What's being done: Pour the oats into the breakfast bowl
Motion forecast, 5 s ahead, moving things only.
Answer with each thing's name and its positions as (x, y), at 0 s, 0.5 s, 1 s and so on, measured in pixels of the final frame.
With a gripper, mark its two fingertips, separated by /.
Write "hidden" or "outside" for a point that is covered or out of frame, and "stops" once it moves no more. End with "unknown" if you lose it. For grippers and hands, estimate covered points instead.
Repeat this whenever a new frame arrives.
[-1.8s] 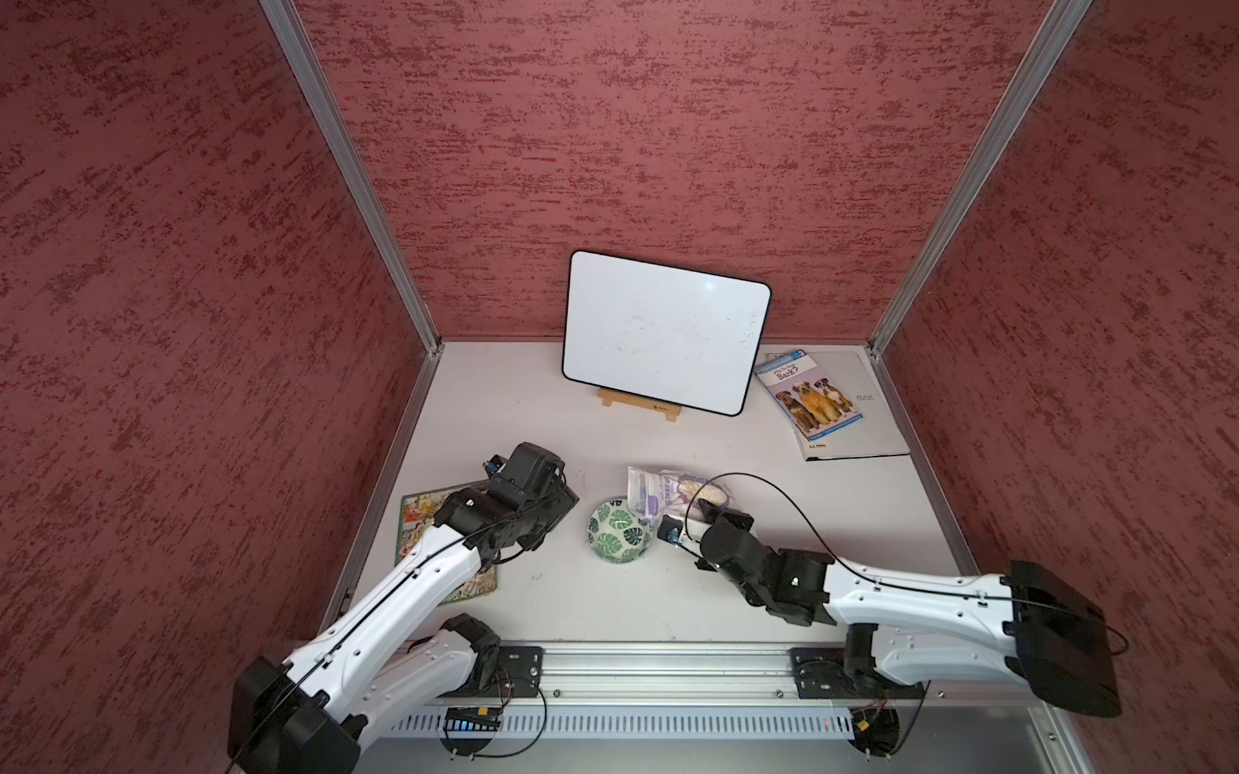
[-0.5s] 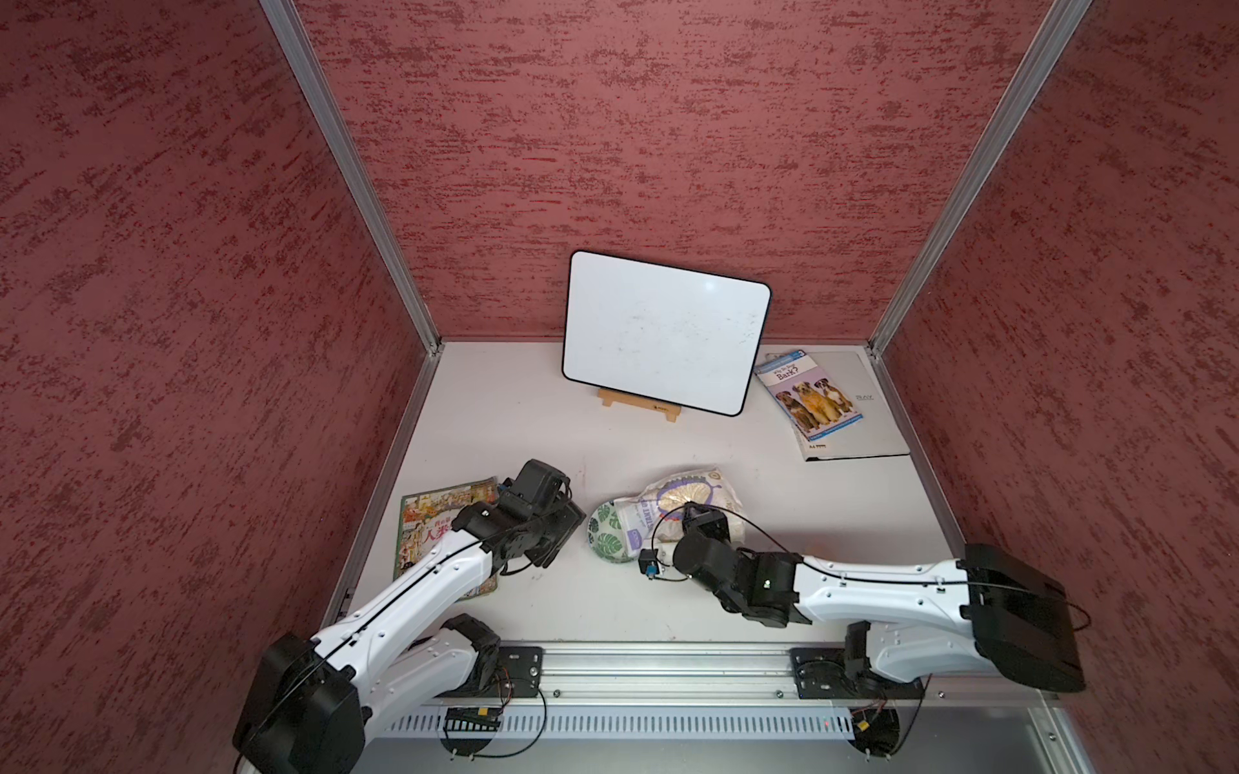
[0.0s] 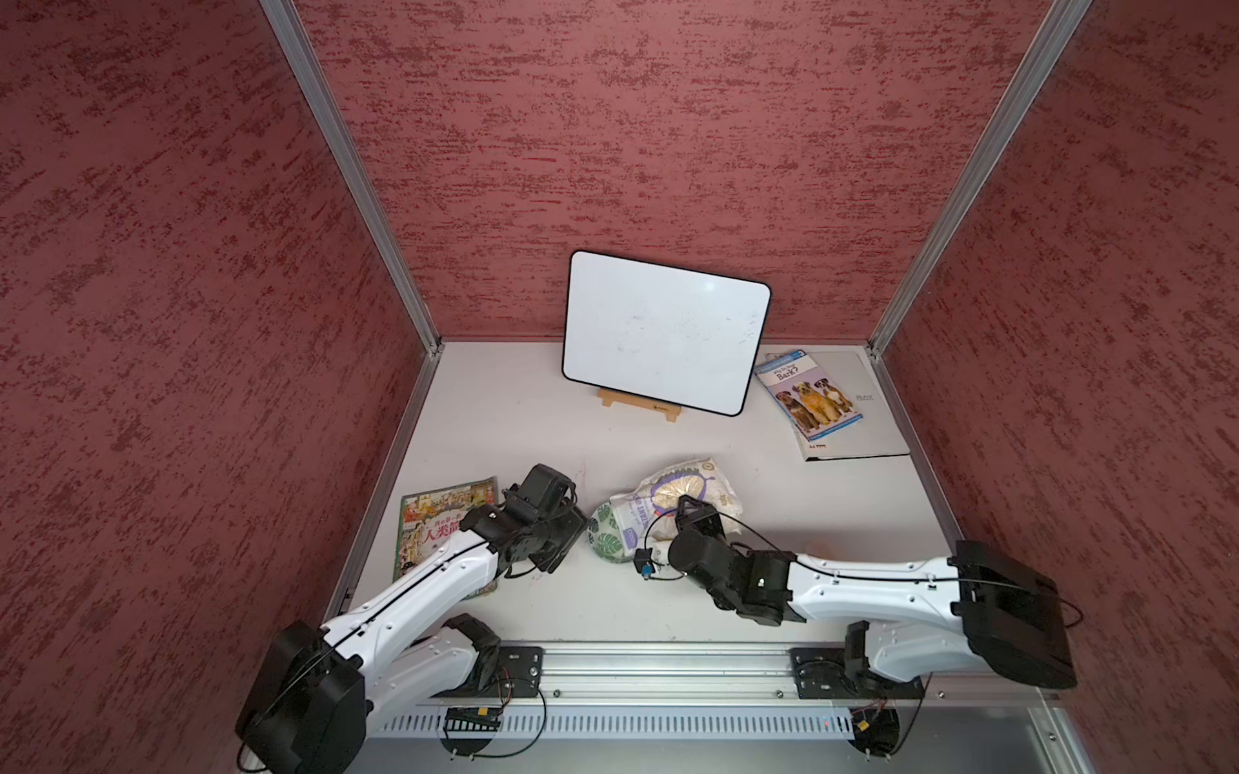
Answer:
robot's right gripper: (688, 514)/(683, 499) (687, 511)/(681, 497) (689, 511)/(681, 498) (683, 504)/(674, 492) (685, 499)/(675, 488) (685, 489)/(674, 478) (684, 486)/(672, 476) (685, 486)/(673, 476) (690, 487)/(679, 476) (692, 494)/(681, 483) (692, 497)/(681, 485)

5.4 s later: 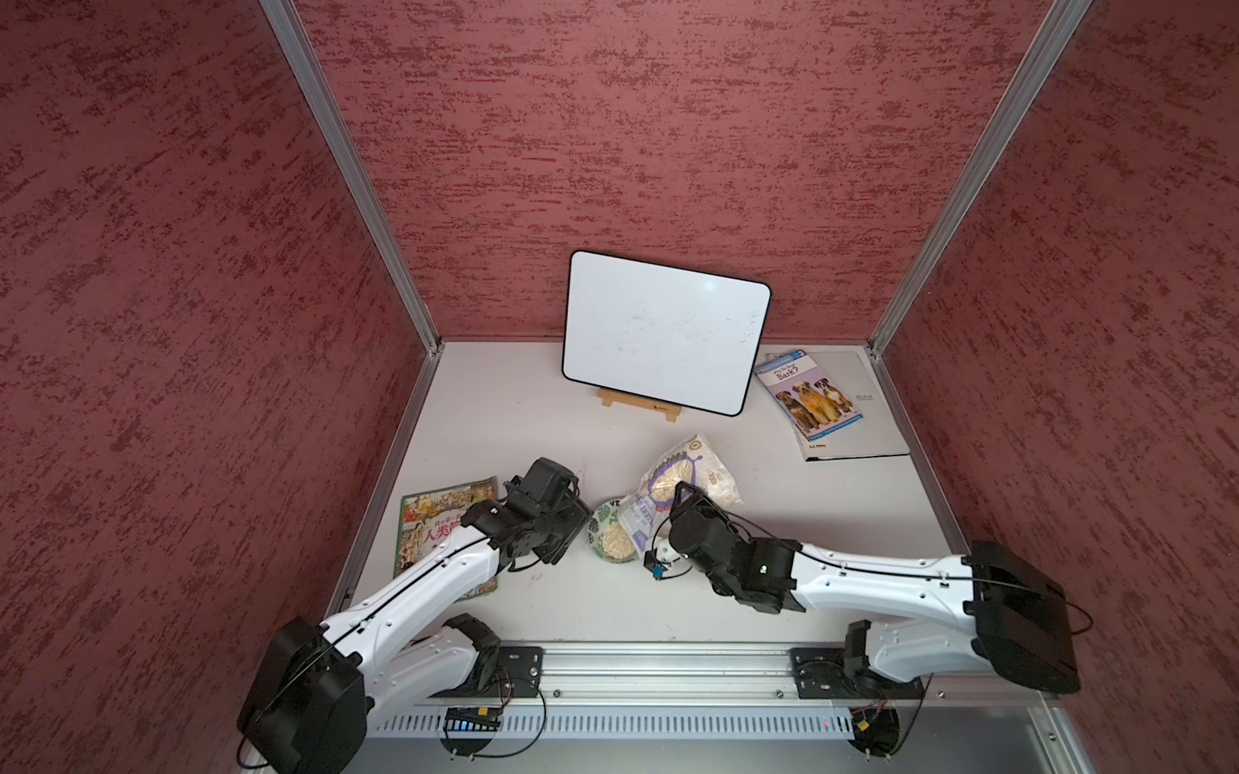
robot's left gripper: (570, 540)/(590, 512) (570, 539)/(590, 512) (570, 538)/(590, 511) (569, 538)/(589, 511) (569, 537)/(589, 510) (569, 537)/(589, 510) (569, 537)/(589, 510) (578, 509)/(594, 489) (605, 470)/(621, 456) (625, 474)/(641, 463) (629, 478)/(645, 468)

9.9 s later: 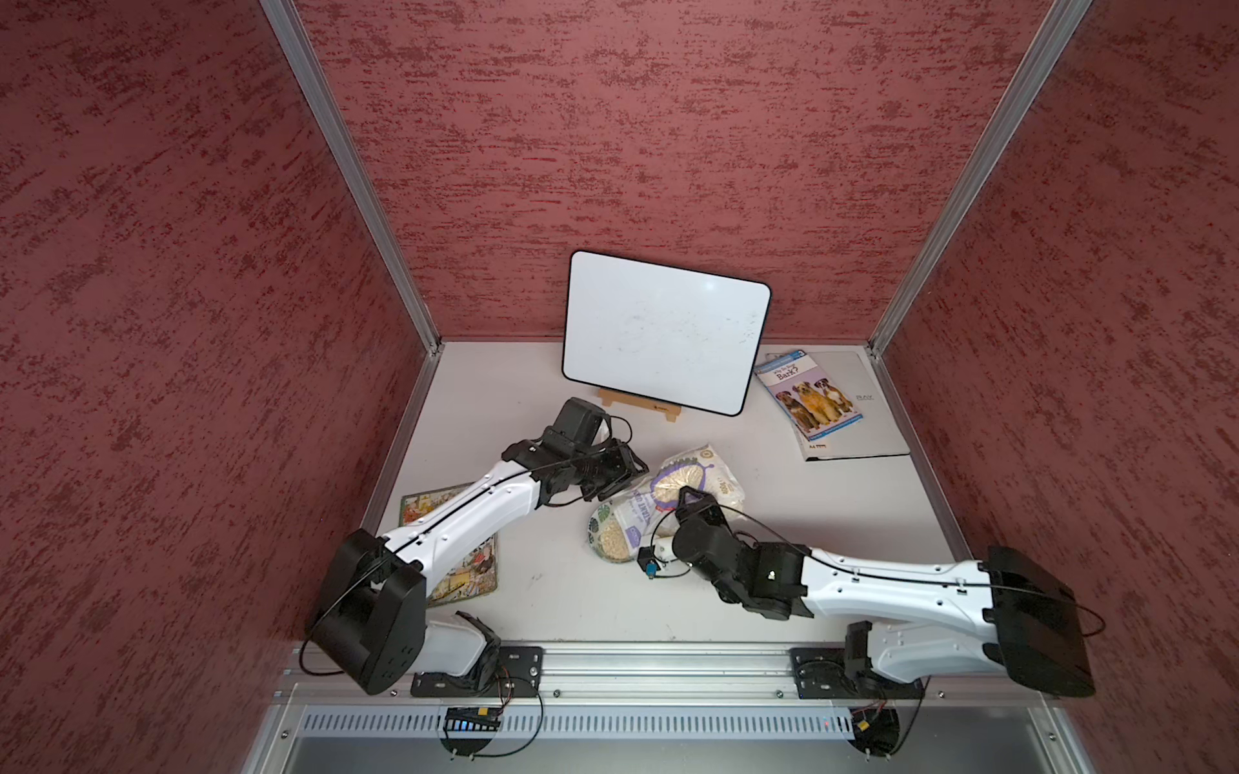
white and purple oats bag: (679, 491) (687, 493) (695, 494) (703, 496) (714, 497) (712, 497) stops
robot's left gripper: (631, 482)/(648, 470) (611, 473)/(637, 454) (581, 469)/(607, 446) (567, 470)/(592, 444) (593, 467)/(614, 437) (640, 440)/(657, 408) (663, 452)/(680, 427) (664, 447)/(682, 420) (680, 453)/(693, 435) (685, 452)/(686, 451) (686, 455)/(686, 455)
robot's right gripper: (691, 504)/(684, 491) (698, 513)/(695, 497) (702, 522)/(707, 504) (713, 524)/(727, 508) (711, 523)/(726, 509) (707, 522)/(723, 509) (703, 516)/(719, 502) stops

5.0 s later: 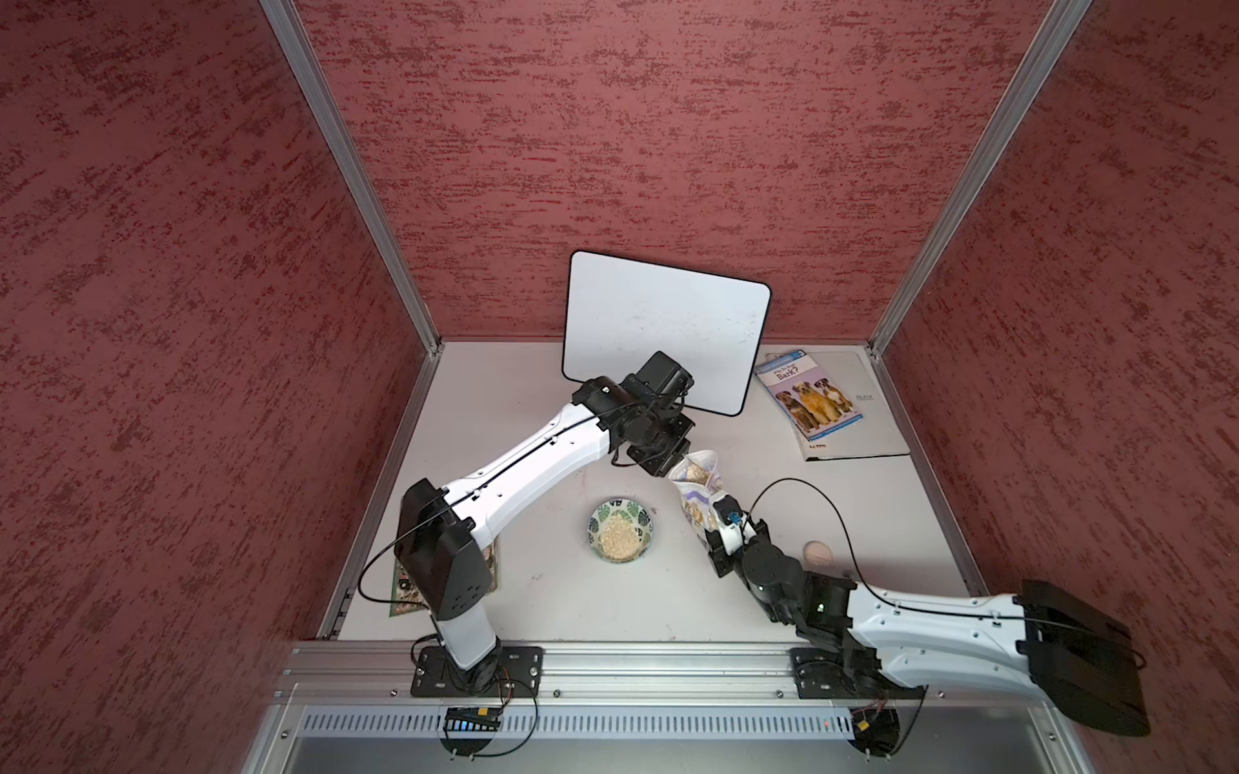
robot's left gripper: (686, 455)/(686, 455) (693, 454)/(693, 454) (694, 454)/(694, 454) (695, 454)/(696, 454) (691, 451)/(691, 450) (688, 448)/(688, 448) (694, 425)/(694, 424) (692, 449)/(694, 447) (655, 426)/(694, 392) (560, 476)/(606, 448) (549, 491)/(595, 463)
robot's right gripper: (701, 513)/(718, 504) (717, 513)/(752, 502) (737, 492)/(775, 482) (726, 501)/(761, 483) (694, 511)/(733, 491) (689, 516)/(715, 503) (728, 481)/(729, 480) (731, 501)/(732, 501) (717, 494)/(751, 479) (707, 492)/(732, 479) (719, 496)/(735, 488)

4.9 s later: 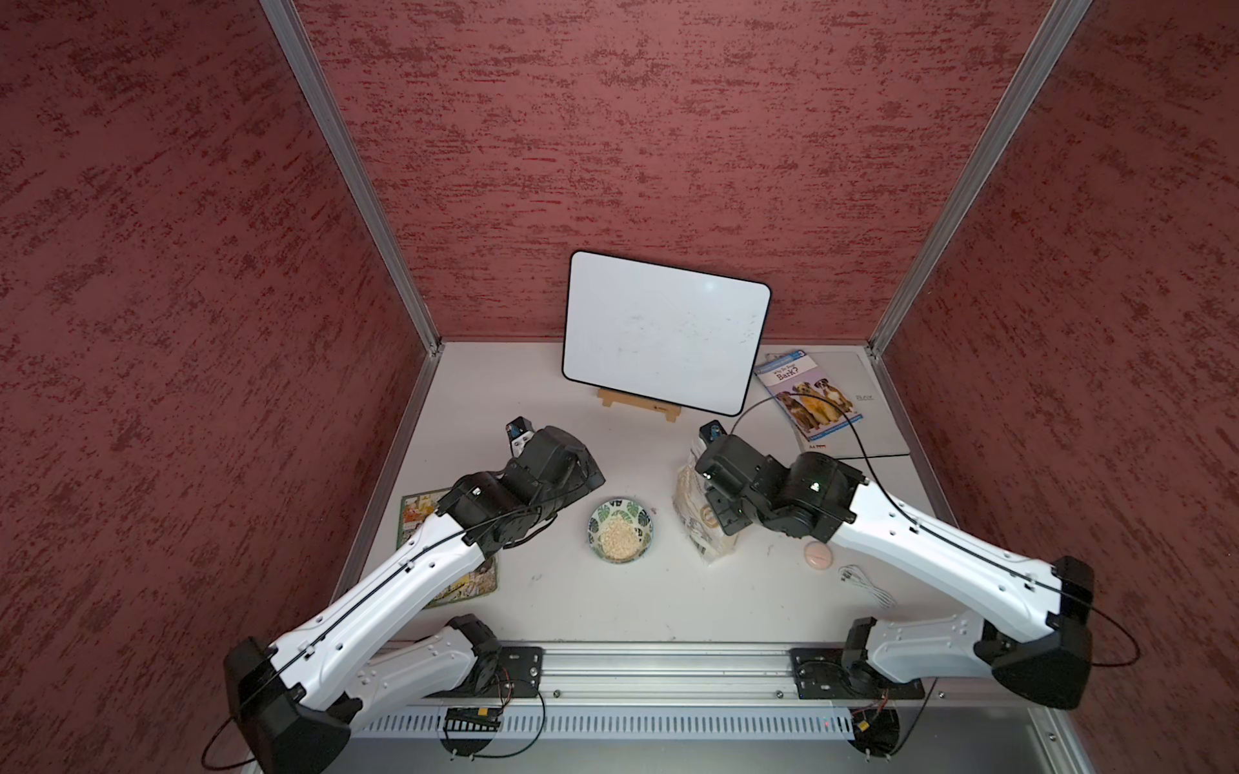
robot's left gripper: (549, 491)/(594, 463) (552, 491)/(597, 464) (551, 493)/(595, 466) (547, 501)/(590, 475) (543, 510)/(585, 484) (541, 513)/(583, 487) stops
robot's right gripper: (717, 497)/(736, 486) (727, 500)/(732, 497) (721, 500)/(738, 492) (710, 485)/(732, 474) (717, 479)/(718, 478) (698, 464)/(715, 456) (702, 460)/(702, 460) (691, 442)/(706, 435) (691, 446)/(706, 438) (700, 445)/(701, 445) (698, 450)/(712, 443)

